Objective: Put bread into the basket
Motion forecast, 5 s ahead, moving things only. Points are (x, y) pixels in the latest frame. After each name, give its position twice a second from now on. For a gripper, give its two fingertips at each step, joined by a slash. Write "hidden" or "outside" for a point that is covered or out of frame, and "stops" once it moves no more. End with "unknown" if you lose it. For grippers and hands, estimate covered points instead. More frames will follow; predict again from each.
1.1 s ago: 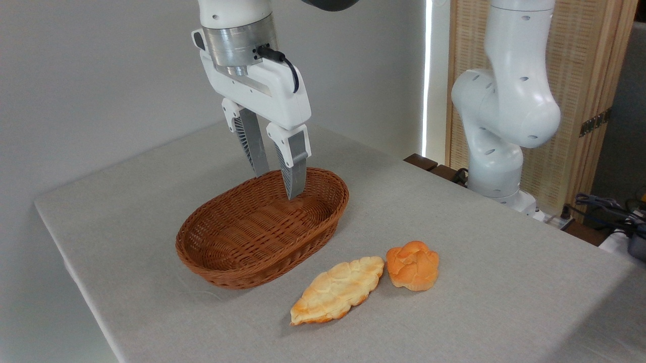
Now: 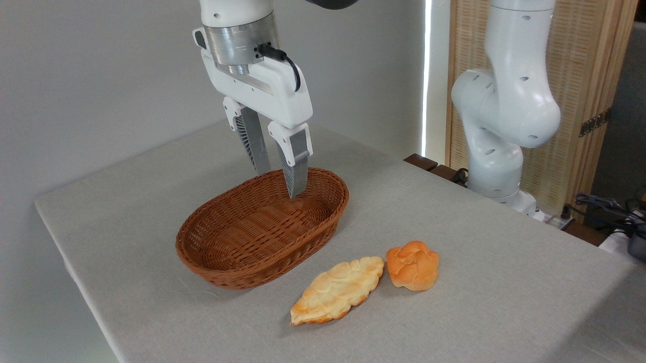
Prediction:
round orange bread roll: (413, 266) (413, 266) (413, 266) (413, 266) (413, 266) (408, 259) (397, 248) (385, 236) (328, 189) (276, 194) (263, 223)
robot gripper: (263, 176)/(296, 197) (303, 198)/(332, 220) (344, 219)/(369, 243) (384, 241)/(406, 266) (404, 258)/(426, 282) (404, 260)/(420, 280) (394, 251)/(405, 268) (381, 238)/(389, 252) (324, 194)/(331, 206) (272, 198)/(279, 209) (251, 198)/(273, 221)

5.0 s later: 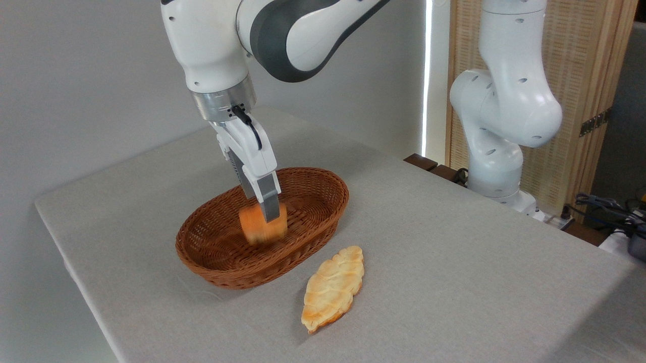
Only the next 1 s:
robot gripper: (251, 198)/(273, 221) (251, 198)/(275, 224) (261, 211)/(294, 237)

